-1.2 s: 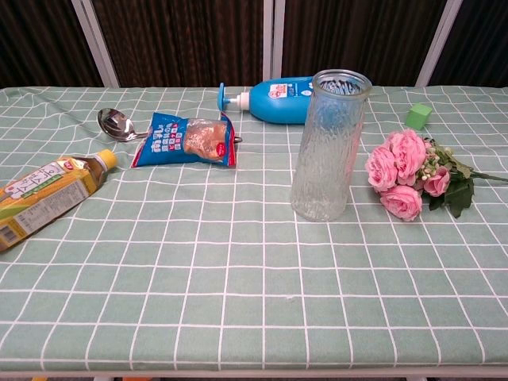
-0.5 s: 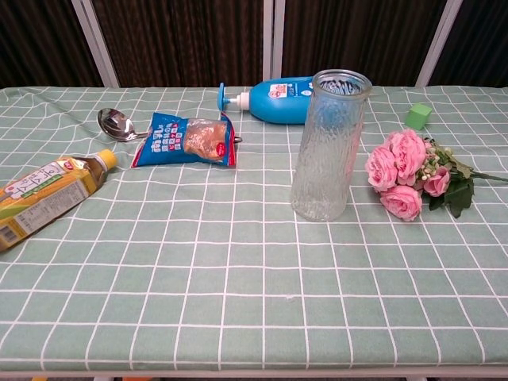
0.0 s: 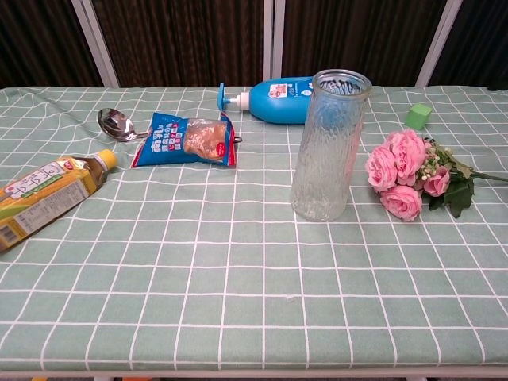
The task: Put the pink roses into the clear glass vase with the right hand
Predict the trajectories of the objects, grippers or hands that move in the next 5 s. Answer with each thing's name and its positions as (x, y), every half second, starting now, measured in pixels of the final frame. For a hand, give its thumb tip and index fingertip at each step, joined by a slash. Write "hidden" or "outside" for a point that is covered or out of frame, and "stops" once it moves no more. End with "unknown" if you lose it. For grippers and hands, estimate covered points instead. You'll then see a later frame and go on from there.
pink rose bouquet: (427, 174) (426, 174) (426, 175) (436, 167) (449, 157) (468, 48) (503, 12) (406, 14) (368, 23) (352, 32) (335, 43)
right robot hand: (506, 168)/(487, 88) (447, 189)/(410, 120) (425, 199)/(382, 137) (422, 188)/(389, 136) (421, 171)/(402, 131) (441, 52)/(425, 11) outside outside outside outside (311, 0)/(329, 0)

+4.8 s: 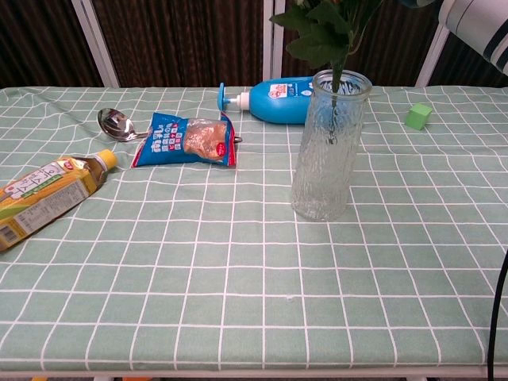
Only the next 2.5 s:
pink rose bouquet: (333, 38) (337, 52) (340, 60) (363, 60) stops
right robot hand: (316, 0)/(333, 0) (302, 0)/(321, 0) (310, 11)/(333, 0) (415, 53)/(428, 13) (492, 86)/(506, 40) outside

